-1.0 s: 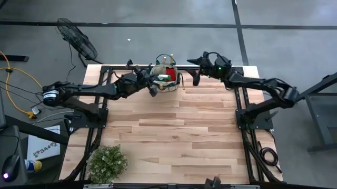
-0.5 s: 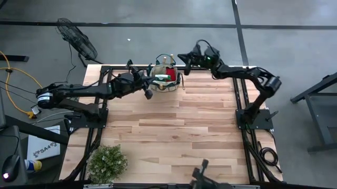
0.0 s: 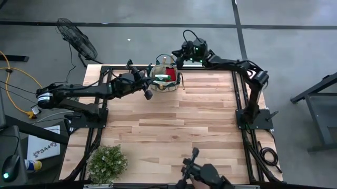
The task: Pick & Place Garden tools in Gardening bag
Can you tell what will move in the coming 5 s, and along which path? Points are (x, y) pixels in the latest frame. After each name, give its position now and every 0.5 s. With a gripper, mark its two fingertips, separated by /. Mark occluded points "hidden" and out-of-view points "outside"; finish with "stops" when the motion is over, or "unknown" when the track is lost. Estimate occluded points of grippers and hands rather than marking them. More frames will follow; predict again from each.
robot's left gripper: (155, 78)/(155, 78) (155, 79)/(155, 79) (154, 79)/(154, 79) (148, 78)/(148, 78) (137, 84)/(137, 84) (138, 97)/(138, 97) (134, 100)/(134, 100) (132, 100)/(132, 100) (132, 101)/(132, 101) stops
robot's right gripper: (172, 52)/(172, 52) (172, 56)/(172, 56) (172, 58)/(172, 58) (174, 56)/(174, 56) (181, 65)/(181, 65) (191, 94)/(191, 94) (202, 102)/(202, 102) (206, 106)/(206, 106) (210, 107)/(210, 107) (208, 114)/(208, 114) (208, 113)/(208, 113)

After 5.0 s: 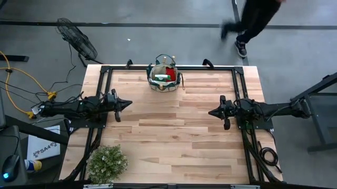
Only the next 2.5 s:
robot's left gripper: (132, 103)/(132, 103) (132, 114)/(132, 114) (132, 119)/(132, 119) (133, 114)/(133, 114) stops

